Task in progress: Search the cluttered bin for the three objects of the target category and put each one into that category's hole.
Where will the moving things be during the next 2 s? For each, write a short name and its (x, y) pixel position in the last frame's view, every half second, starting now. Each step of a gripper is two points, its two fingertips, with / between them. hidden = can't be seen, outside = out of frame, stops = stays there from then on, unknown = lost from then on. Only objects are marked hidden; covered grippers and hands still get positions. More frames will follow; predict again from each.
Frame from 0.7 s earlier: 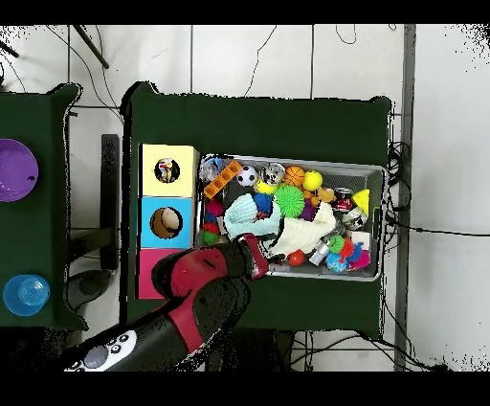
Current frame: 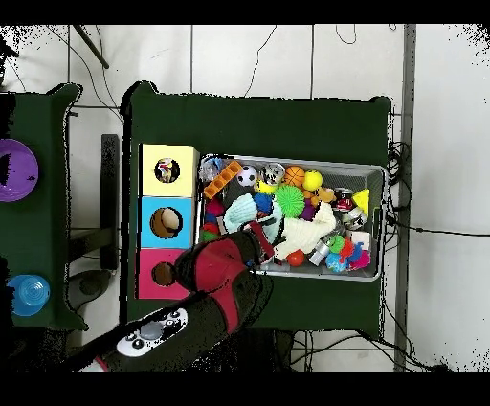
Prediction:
gripper: (279, 223)/(287, 236) (277, 226)/(286, 238) (279, 226)/(288, 238) (276, 227)/(281, 233) (270, 228)/(270, 228)

